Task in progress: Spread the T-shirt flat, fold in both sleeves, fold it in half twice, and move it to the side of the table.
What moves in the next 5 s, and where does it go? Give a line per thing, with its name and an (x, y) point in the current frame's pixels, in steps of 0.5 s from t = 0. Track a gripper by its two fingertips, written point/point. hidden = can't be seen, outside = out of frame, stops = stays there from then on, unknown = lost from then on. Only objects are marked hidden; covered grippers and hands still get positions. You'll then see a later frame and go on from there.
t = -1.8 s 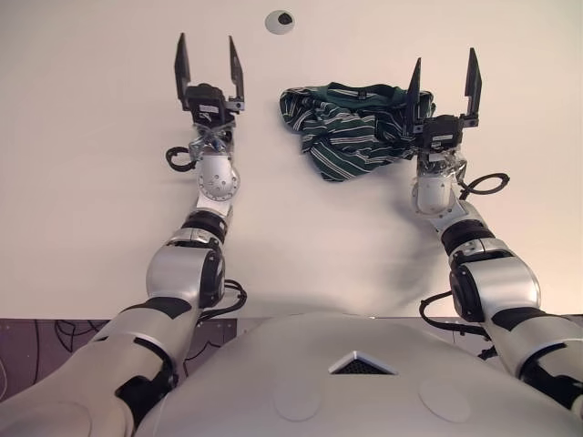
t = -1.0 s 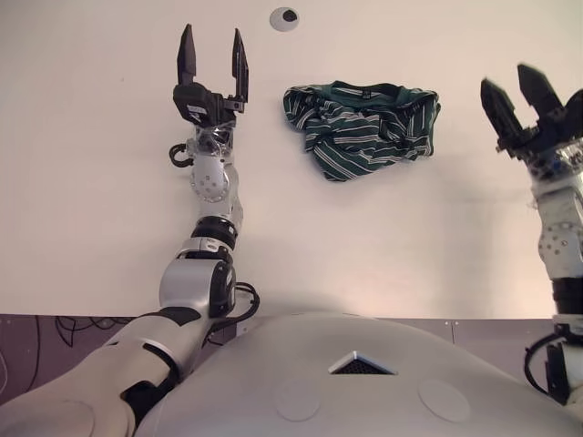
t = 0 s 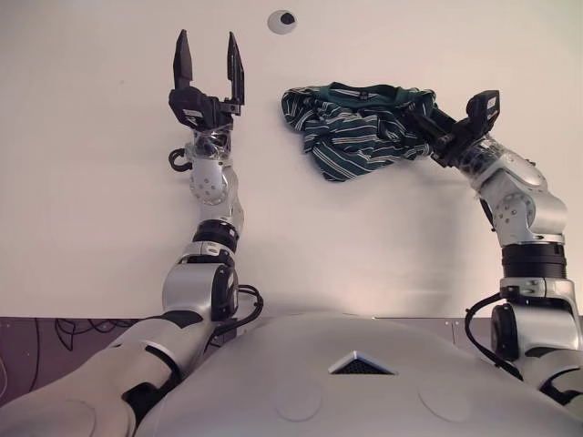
green striped T-shirt: (357, 126) (359, 127) (366, 175) (366, 177) (366, 177) (366, 177) (368, 177) (375, 158) (375, 41) (346, 14) (342, 9)
left gripper: (183, 29)/(230, 31) (203, 42)/(244, 47) (274, 111)/(287, 154) (321, 66)/(333, 108) (328, 81)/(337, 121) (331, 93)/(337, 127) (338, 102)/(337, 110) (314, 71)/(315, 79) outside outside outside
right gripper: (406, 110)/(426, 106) (394, 122)/(407, 116) (426, 221)/(429, 208) (427, 225)/(430, 211) (419, 218)/(423, 206) (421, 218)/(424, 205) (420, 214)/(424, 201) (437, 154)/(443, 142) outside outside outside

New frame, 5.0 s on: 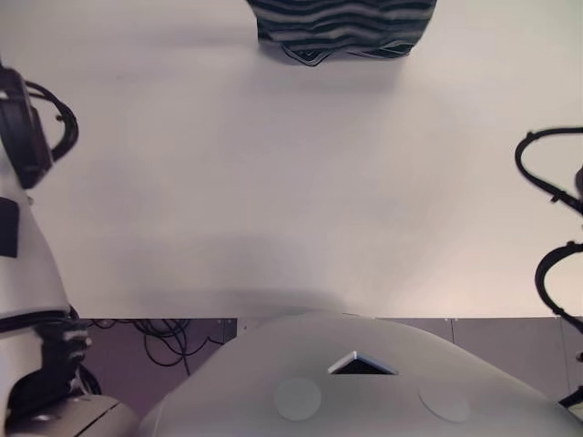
green striped T-shirt: (342, 9) (323, 162) (318, 182) (313, 202) (312, 206) (312, 206) (315, 205) stops
left gripper: outside (230, 267)/(229, 272) (218, 243)/(218, 252) (206, 220)/(208, 231) (196, 222)/(198, 231) (187, 232)/(188, 237) (219, 223)/(219, 227) (258, 221)/(259, 229) (254, 221)/(258, 235) (231, 214)/(238, 236) (231, 233)/(235, 256)
right gripper: outside (419, 223)/(423, 213) (424, 240)/(428, 220) (429, 256)/(433, 226) (428, 261)/(432, 230) (425, 263)/(430, 234) (430, 252)/(436, 223) (437, 235)/(448, 215) (436, 232)/(449, 221) (429, 237)/(441, 230) (392, 241)/(401, 235)

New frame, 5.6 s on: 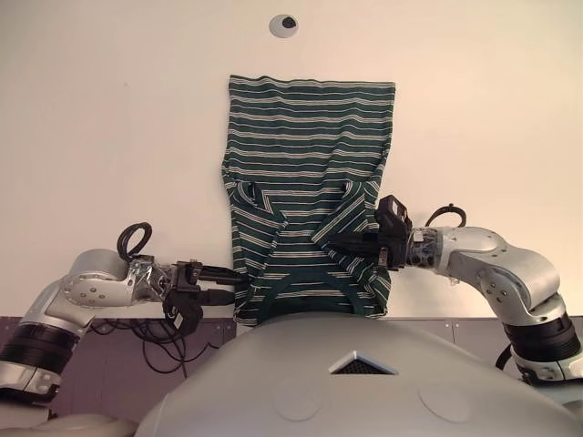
green striped T-shirt: (309, 200) (309, 200) (308, 201) (303, 203) (296, 209) (290, 181) (286, 149) (286, 147) (283, 144) stops
left gripper: (250, 278)/(246, 297) (251, 278)/(247, 296) (250, 280)/(245, 293) (243, 285)/(240, 292) (234, 288)/(232, 295) (221, 204)/(220, 211) (220, 126)/(221, 135) (238, 142)/(243, 158) (246, 130)/(251, 145) (253, 64)/(256, 83) (247, 92)/(252, 127)
right gripper: (323, 245)/(328, 238) (382, 258)/(388, 240) (402, 276)/(407, 252) (385, 289)/(387, 267) (401, 282)/(403, 267) (390, 194)/(394, 182) (366, 113)/(374, 96) (347, 125)/(358, 96) (322, 172)/(331, 138) (317, 204)/(325, 170) (367, 186)/(380, 145)

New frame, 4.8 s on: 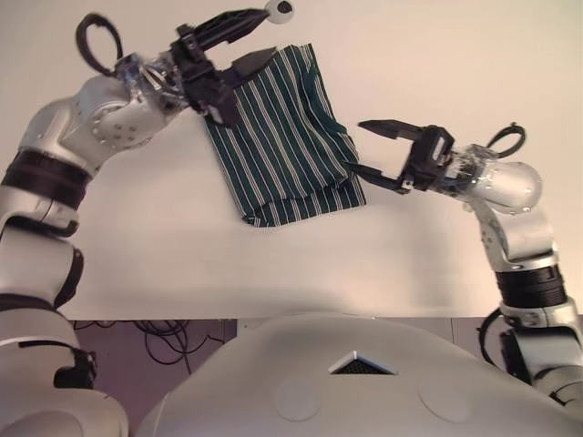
green striped T-shirt: (280, 141) (281, 144) (279, 144) (278, 144) (287, 192) (297, 240) (297, 229) (277, 203) (263, 184) (257, 176) (257, 170)
left gripper: (271, 12)/(278, 48) (212, 212)/(212, 246) (234, 199)/(231, 227) (256, 187)/(251, 208) (240, 225)/(236, 244) (224, 263)/(221, 281) (230, 224)/(229, 235) (223, 165)/(226, 174) (220, 136)/(225, 143) (219, 127)/(226, 132) (217, 127)/(225, 132)
right gripper: (343, 163)/(357, 124) (404, 219)/(414, 178) (372, 203)/(378, 172) (341, 187)/(343, 166) (361, 240)/(361, 222) (381, 293)/(380, 279) (373, 230)/(373, 221) (370, 166)/(380, 152) (291, 207)/(302, 185) (261, 209)/(273, 188) (271, 180)/(285, 161)

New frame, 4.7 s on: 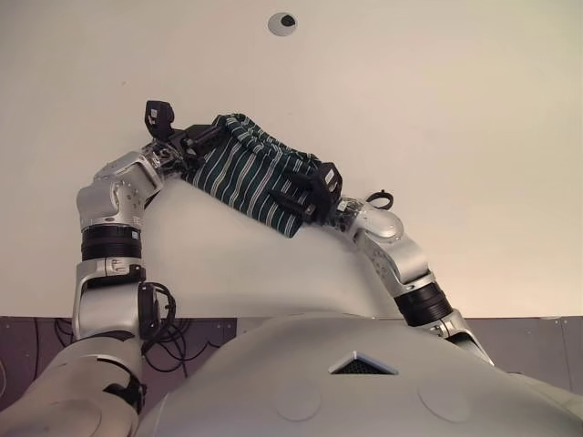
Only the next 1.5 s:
green striped T-shirt: (257, 176) (257, 166) (285, 138) (449, 119)
left gripper: (219, 127)/(226, 132) (216, 127)/(225, 132) (186, 106)/(189, 114) (184, 62)/(221, 60)
right gripper: (267, 192)/(281, 174) (273, 172)/(289, 152) (303, 141)/(321, 119) (464, 66)/(503, 61)

